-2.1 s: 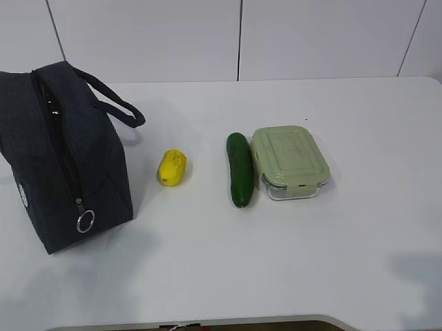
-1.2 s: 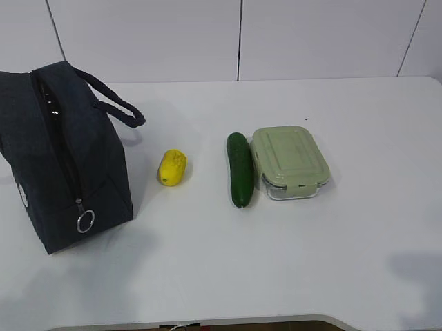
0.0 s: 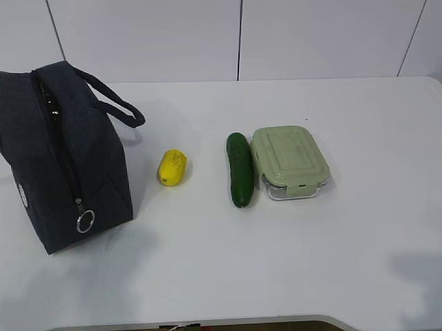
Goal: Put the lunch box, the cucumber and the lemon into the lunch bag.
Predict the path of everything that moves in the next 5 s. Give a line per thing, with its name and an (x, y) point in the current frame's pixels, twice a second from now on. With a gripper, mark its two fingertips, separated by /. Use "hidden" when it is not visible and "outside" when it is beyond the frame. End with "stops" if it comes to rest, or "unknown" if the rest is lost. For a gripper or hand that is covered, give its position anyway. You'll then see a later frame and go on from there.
robot's right gripper: outside outside outside outside outside outside (404, 129)/(429, 129) (381, 131)/(398, 138) (363, 121)/(373, 131) (352, 121)/(361, 133) (334, 130)/(343, 141)

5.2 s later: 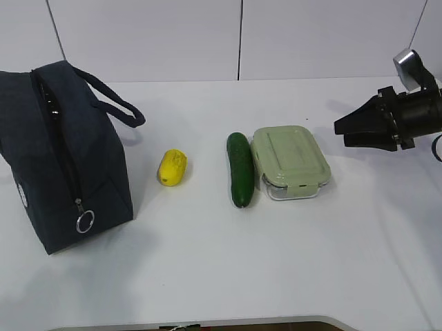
green-lidded lunch box: (291, 161) (291, 161) (291, 161) (291, 161) (290, 161) (289, 161) (287, 162) (287, 162) (288, 161) (291, 146) (291, 113)
robot's right gripper: (333, 130)/(341, 141) (318, 141)/(331, 158) (307, 141)/(319, 158) (304, 145)/(316, 163) (297, 144)/(308, 162) (297, 146)/(307, 162) (298, 149)/(306, 162) (298, 150)/(306, 162) (298, 149)/(306, 162) (302, 134)/(310, 148) (304, 104)/(312, 120)

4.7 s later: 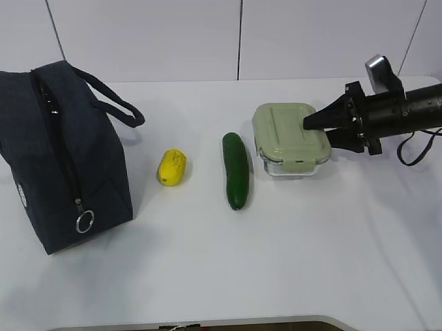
dark blue lunch bag: (66, 156) (66, 156) (66, 156) (66, 156) (66, 156) (66, 156) (67, 156) (66, 156) (68, 159) (73, 159) (79, 159)
green-lidded lunch box: (291, 139) (289, 99) (255, 66) (226, 51) (193, 39) (167, 20) (119, 33) (94, 28) (66, 37) (73, 68) (86, 102)
robot's left gripper: outside outside outside outside outside outside/(19, 123) (9, 132)/(27, 115) (17, 124)/(18, 122) (21, 130)/(22, 129) (31, 121)/(33, 120) (33, 118)/(34, 117)
robot's right gripper: (303, 126)/(311, 140) (301, 85)/(309, 101) (266, 51)/(274, 68) (240, 36)/(248, 54) (211, 21)/(221, 41) outside/(195, 20) (140, 6)/(154, 29) (113, 1)/(131, 22) (85, 12)/(106, 31) (84, 37)/(104, 53) (100, 87)/(120, 91)

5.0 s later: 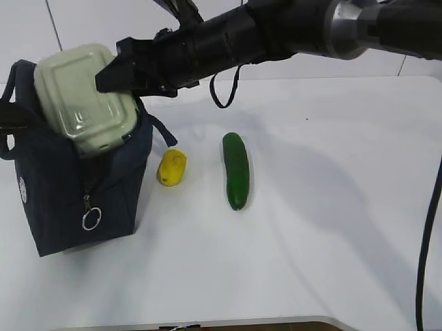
green-lidded lunch box: (86, 100) (84, 125) (83, 145) (83, 155) (81, 160) (78, 164) stops
robot's right gripper: (99, 82)/(120, 88) (81, 121)/(103, 117) (68, 138)/(89, 128) (64, 149)/(87, 138) (64, 154)/(86, 141) (49, 129)/(78, 109) (94, 104)/(123, 85) (144, 85)/(178, 73) (225, 84)/(259, 81) (221, 112)/(255, 110) (219, 135)/(252, 133)

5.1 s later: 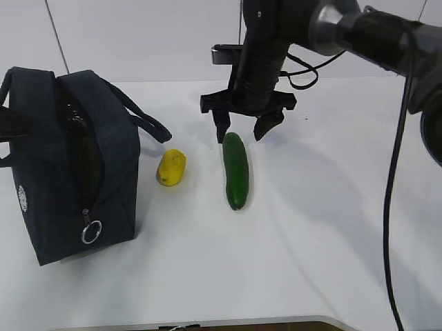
green cucumber: (236, 171) (236, 171) (236, 171) (238, 171) (220, 140) (192, 93) (153, 57) (90, 66) (75, 102) hidden hidden
robot's right gripper: (219, 139)/(252, 136) (218, 153)/(250, 151) (217, 162)/(249, 159) (222, 162)/(244, 160) (220, 159)/(239, 158) (195, 100)/(216, 103) (138, 33)/(160, 46) (65, 48)/(92, 58) (54, 79)/(81, 83) (57, 103)/(89, 106) (71, 115)/(104, 115)

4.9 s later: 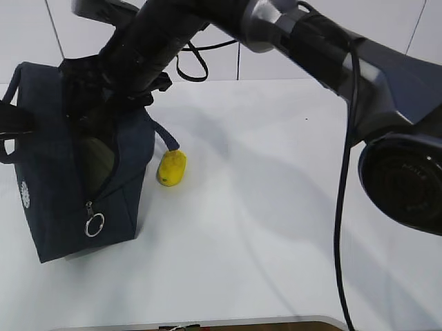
dark blue lunch bag: (79, 162) (75, 164) (70, 170) (65, 171) (61, 172) (54, 174) (53, 174) (50, 176) (42, 179) (35, 183) (33, 184)
green-lidded lunch box: (81, 166) hidden hidden hidden (55, 178) hidden hidden hidden hidden hidden hidden
green cucumber: hidden hidden hidden hidden hidden (24, 158) (23, 159) (20, 159) (12, 159) (4, 160) (2, 161)
robot's left gripper: (39, 123)/(40, 122) (36, 127)/(37, 126) (21, 145)/(22, 144) outside outside outside outside outside outside outside outside
robot's right gripper: (72, 112)/(104, 112) (53, 82)/(88, 84) (90, 46)/(125, 46) (114, 50)/(148, 51) (124, 76)/(157, 75) (166, 116)/(197, 109) (172, 145)/(204, 142) (163, 151)/(193, 152) (159, 149)/(189, 151) (159, 149)/(189, 151) (157, 158)/(186, 160)

